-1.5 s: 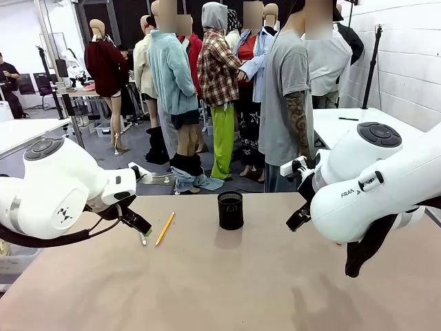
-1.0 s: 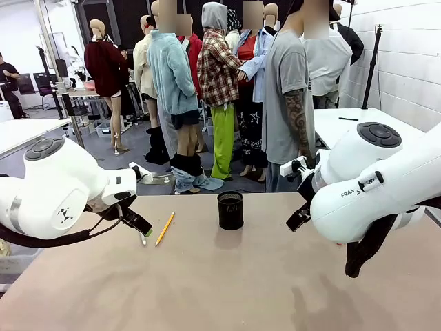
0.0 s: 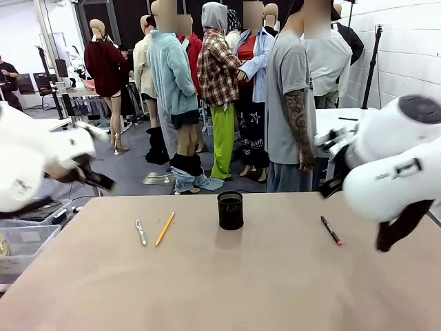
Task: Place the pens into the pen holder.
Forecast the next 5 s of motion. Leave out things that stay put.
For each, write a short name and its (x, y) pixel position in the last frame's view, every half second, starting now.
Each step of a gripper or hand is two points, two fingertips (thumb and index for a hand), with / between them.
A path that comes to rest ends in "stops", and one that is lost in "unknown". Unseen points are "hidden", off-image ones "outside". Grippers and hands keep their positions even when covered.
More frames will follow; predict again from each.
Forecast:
orange pencil: hidden hidden (379, 145) hidden hidden hidden (343, 99) (341, 97) (340, 96) stops
hand on the left: (312, 166)/(308, 171) (336, 155)/(335, 157) (359, 143)/(362, 142) outside outside (357, 110)/(358, 115) (343, 102)/(343, 107) (338, 98)/(340, 102) (337, 97)/(339, 102) (335, 96)/(337, 101) (333, 96)/(335, 101)
robot's left gripper: (115, 193)/(90, 184) (28, 148)/outside outside outside stops
robot's right gripper: (347, 185)/(321, 198) outside/(403, 142) outside (411, 137)/(380, 150) (353, 183)/(330, 197) (350, 180)/(327, 194) (349, 205)/(326, 215) (346, 218)/(323, 225) (343, 224)/(321, 232) (339, 229)/(323, 235) (330, 230)/(326, 231)

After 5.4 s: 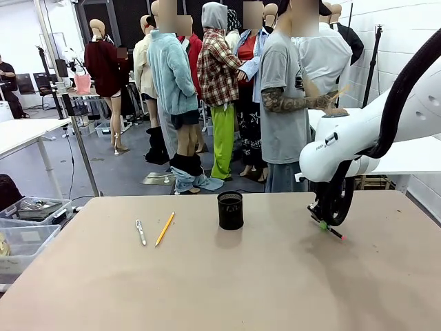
black marker with red tip: (328, 228) (304, 184) (252, 161) (242, 168) (233, 174) (229, 183) (228, 192) (228, 199) (227, 205) (227, 210) (227, 210)
dark pen with blue end: hidden hidden (358, 130) (358, 130) (358, 130) hidden hidden hidden hidden (339, 95) (336, 95)
hand on the left: (331, 97)/(333, 102) outside outside outside outside outside outside outside outside (338, 94)/(339, 99) (338, 91)/(341, 97)
robot's right gripper: (326, 226)/(324, 228) (297, 180)/(296, 182) (246, 158)/(246, 159) (237, 171)/(238, 173) (226, 173)/(227, 174) (227, 182)/(228, 183) (226, 189)/(227, 190) (232, 183)/(235, 190) (303, 168)/(302, 180) (386, 185)/(373, 195) (436, 192)/(415, 199)

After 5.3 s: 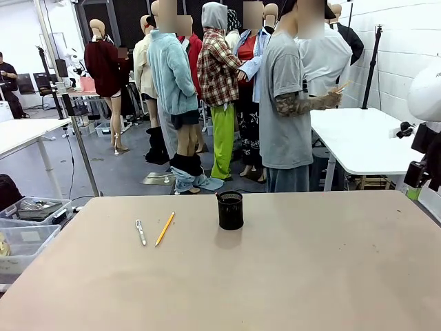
orange pencil: (337, 92) (308, 94) (279, 96) (251, 105) (218, 112) (216, 115) (211, 113) (186, 114) (177, 118) (174, 125) (177, 129)
black pen: hidden hidden (281, 101) (253, 110) (224, 119) (222, 124) (218, 126) (194, 128) (186, 131) (182, 136) (185, 141)
dark pen with blue end: (335, 95) (308, 98) (281, 101) (253, 109) (222, 118) (221, 122) (217, 124) (193, 126) (184, 129) (180, 133) (184, 138)
hand on the left: (338, 90)/(342, 95) (312, 92)/(317, 97) (287, 94)/(291, 99) (256, 101)/(258, 107) (226, 109)/(226, 115) (226, 114)/(225, 121) (220, 116)/(220, 122) (197, 116)/(195, 123) (187, 120)/(187, 127) (184, 125)/(182, 132) (187, 129)/(185, 138)
hand on the right: outside outside (294, 113)/(294, 122) (279, 114)/(279, 122) (239, 119)/(236, 127) (255, 141)/(254, 148) (290, 185)/(294, 193) (268, 187)/(272, 196) (263, 184)/(268, 193) (268, 186)/(273, 194) (274, 188)/(278, 195)
robot's left gripper: outside (79, 165)/(46, 163) (104, 179)/(70, 179) (113, 193)/(80, 203) (147, 217)/(118, 226) (147, 229)/(118, 237) (148, 232)/(120, 240) (152, 229)/(125, 238) (150, 231)/(130, 238) (142, 233)/(135, 236) (142, 236)/(139, 236)

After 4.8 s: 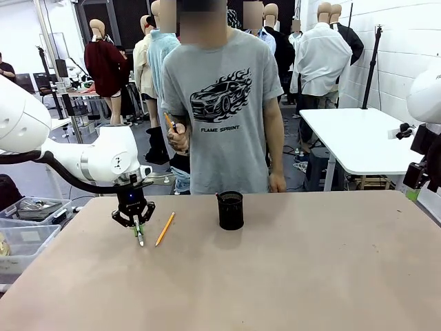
white and grey pen: (139, 231) (145, 229) (151, 227) (157, 210) (127, 195) (59, 188) (88, 184) (162, 172) (186, 173) (194, 169) (215, 167)
orange pencil: (172, 128) (185, 130) (199, 133) (215, 157) (222, 175) (232, 195) (232, 208) stops
black pen: (180, 139) (194, 145) (208, 151) (222, 171) (226, 189) (231, 212) stops
dark pen with blue end: (178, 136) (192, 141) (207, 146) (220, 166) (225, 185) (232, 212) stops
hand on the left: (182, 128)/(180, 136) (196, 132)/(194, 140) (209, 136)/(208, 145) (226, 160)/(225, 169) (235, 175)/(231, 183) (227, 168)/(223, 181) (196, 168)/(192, 179) (189, 190)/(187, 197) (183, 189)/(179, 197) (185, 189)/(182, 197) (198, 189)/(194, 197)
hand on the right: (271, 188)/(276, 195) (278, 188)/(283, 195) (286, 188)/(289, 196) (285, 187)/(288, 195) (283, 187)/(286, 195) (281, 187)/(285, 195) (278, 188)/(281, 196) (268, 189)/(271, 196) (262, 188)/(266, 195) (264, 188)/(268, 196) (274, 188)/(278, 196)
robot's left gripper: (141, 234)/(138, 235) (144, 238)/(141, 238) (150, 230)/(148, 230) (174, 205)/(172, 204) (133, 198)/(132, 197) (41, 188)/(41, 187) (100, 189)/(100, 188) (175, 169)/(175, 169) (182, 170)/(182, 170) (198, 168)/(198, 168) (216, 166)/(217, 165)

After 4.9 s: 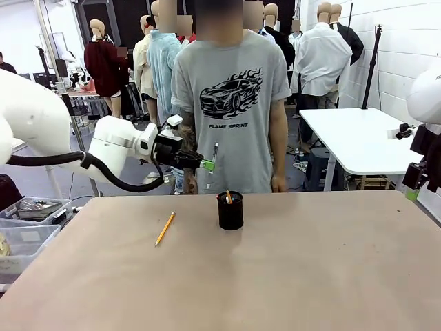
white and grey pen: (212, 166) (227, 170) (231, 177) (232, 193) (230, 210) stops
hand on the left: (196, 190)/(192, 197) (206, 189)/(203, 197) (206, 189)/(203, 197) (206, 189)/(203, 197) (206, 189)/(203, 197) stops
robot's left gripper: (214, 166)/(214, 165) (229, 170)/(230, 169) (235, 177)/(236, 176) (234, 183)/(237, 180) (217, 173)/(221, 166) (173, 153)/(166, 148) (177, 188)/(159, 188) (184, 207)/(163, 208) (178, 219)/(157, 217) (179, 227)/(159, 224) (176, 230)/(160, 227)

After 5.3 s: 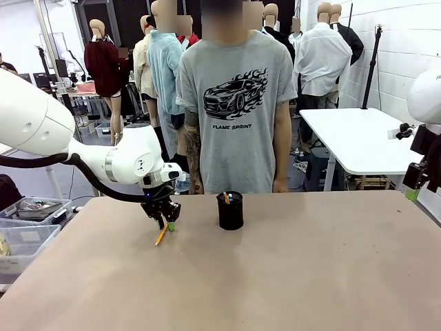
yellow pencil with eraser: (165, 229) (173, 219) (182, 207) (197, 188) (212, 169) (227, 161) (235, 170) (234, 185) (235, 198) stops
robot's left gripper: (172, 229)/(163, 228) (169, 229)/(168, 229) (185, 201)/(183, 201) (205, 175)/(204, 175) (216, 161)/(215, 160) (230, 158)/(229, 157) (237, 173)/(237, 172) (234, 179)/(234, 177) (228, 178)/(229, 171) (178, 169)/(176, 164) (121, 197)/(111, 193)

